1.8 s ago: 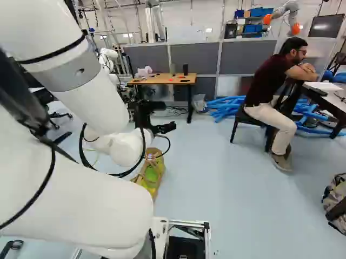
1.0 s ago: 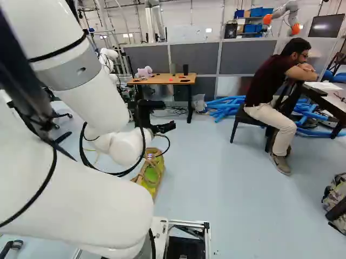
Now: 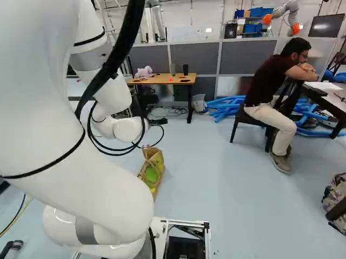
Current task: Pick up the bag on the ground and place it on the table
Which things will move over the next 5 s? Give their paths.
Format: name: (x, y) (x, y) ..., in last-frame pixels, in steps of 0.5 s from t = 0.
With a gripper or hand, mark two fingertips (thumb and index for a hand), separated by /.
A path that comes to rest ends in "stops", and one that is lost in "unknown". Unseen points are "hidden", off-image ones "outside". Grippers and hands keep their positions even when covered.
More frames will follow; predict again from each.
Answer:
black two-finger gripper: (167, 122)/(165, 119) (163, 123)/(158, 121) (159, 125)/(150, 122) (156, 129)/(136, 130) (153, 136)/(129, 140) (150, 141)/(129, 145) (150, 144)/(130, 149) (151, 147)/(131, 153) (152, 149)/(132, 155) (153, 153)/(133, 159) (153, 159)/(134, 162)

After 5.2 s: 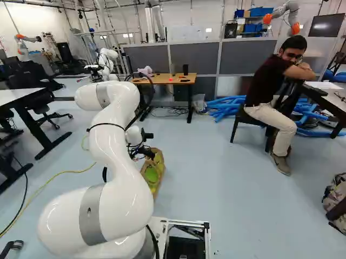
black two-finger gripper: (154, 160)/(134, 163) (154, 163)/(135, 166) (155, 166)/(136, 169) (155, 168)/(138, 171) (156, 171)/(139, 173) (156, 174)/(140, 176) (156, 176)/(143, 177) (152, 176)/(145, 176) (150, 175)/(147, 175) (149, 173)/(146, 173) (148, 169)/(146, 169)

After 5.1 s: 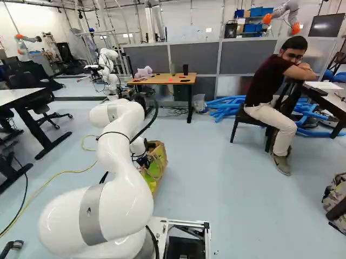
yellow-green jute tote bag: (151, 169) (152, 167) (152, 163) (154, 160) (155, 157) (156, 153) (158, 149) (161, 146) (163, 144) (163, 143) (163, 141)
black two-finger gripper: (148, 169)/(145, 169) (149, 166)/(146, 166) (150, 162)/(147, 162) (151, 159)/(149, 159) (154, 155)/(151, 155) (156, 152)/(153, 152) (159, 148)/(156, 148) (162, 145)/(159, 145) (164, 143)/(161, 143) (165, 140)/(162, 140) (165, 137)/(163, 137)
hand on the left: (303, 66)/(298, 65) (300, 65)/(298, 64) (292, 63)/(298, 62) (325, 49)/(331, 44) (303, 60)/(312, 67) (267, 77)/(275, 75) (298, 69)/(307, 69) (293, 67)/(302, 68) (296, 71)/(305, 71) (317, 72)/(328, 73) (312, 75)/(323, 77)
hand on the right: (307, 67)/(311, 71) (305, 69)/(309, 72) (297, 72)/(301, 77) (287, 85)/(289, 90) (286, 89)/(287, 95) stops

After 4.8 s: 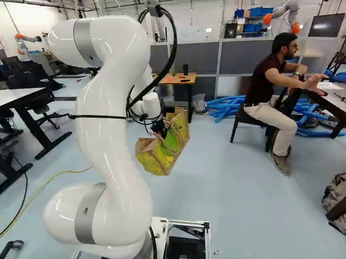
yellow-green jute tote bag: (163, 142) (164, 140) (164, 138) (164, 137) (163, 134) (160, 131) (159, 127) (157, 122) (155, 117) (154, 112) (150, 106)
black two-finger gripper: (165, 139)/(162, 139) (166, 136)/(163, 136) (167, 133)/(164, 133) (166, 130)/(163, 130) (164, 127)/(162, 127) (163, 122)/(160, 122) (161, 117)/(159, 117) (160, 112)/(158, 112) (159, 108)/(156, 107) (158, 104)/(155, 103) (156, 100)/(152, 99)
hand on the left: (317, 76)/(328, 77) (305, 75)/(315, 78) (298, 74)/(311, 77) (310, 80)/(321, 79) (322, 73)/(328, 83) (318, 75)/(325, 86) (314, 74)/(322, 84) (310, 72)/(319, 81) (298, 104)/(303, 111) (294, 121)/(296, 128) (297, 123)/(298, 130)
hand on the right: (288, 89)/(288, 95) (289, 87)/(290, 93) (291, 82)/(292, 88) (291, 80)/(295, 84) (291, 79)/(295, 83) (291, 79)/(295, 83) (290, 81)/(294, 85) (289, 84)/(293, 88) (281, 90)/(284, 93) outside outside

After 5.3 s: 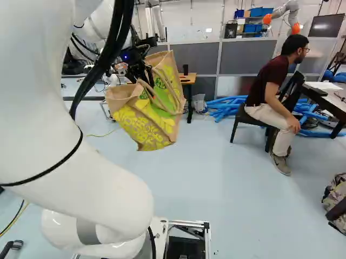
yellow-green jute tote bag: (148, 102) (145, 94) (144, 86) (143, 79) (141, 74) stops
black two-finger gripper: (154, 97)/(151, 96) (152, 89)/(149, 88) (152, 81)/(149, 80) (152, 73)/(148, 72) (151, 68)/(148, 67) stops
hand on the left: (298, 125)/(298, 132) (297, 126)/(295, 133) (297, 127)/(294, 134) (298, 128)/(294, 135) (296, 128)/(293, 135) (296, 126)/(294, 134) (297, 124)/(297, 131) (301, 123)/(301, 130) (308, 129)/(308, 137) (316, 136)/(316, 143) (325, 142)/(324, 149)
hand on the right: outside (284, 94)/(287, 98) outside outside (281, 87)/(284, 90) (281, 89)/(284, 92) (280, 90)/(283, 93) outside outside outside outside

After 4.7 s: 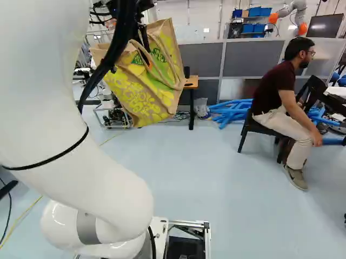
hand on the left: (320, 139)/(319, 146) (328, 144)/(327, 151) (336, 152)/(331, 160) (343, 160)/(340, 168) outside outside outside outside outside outside outside

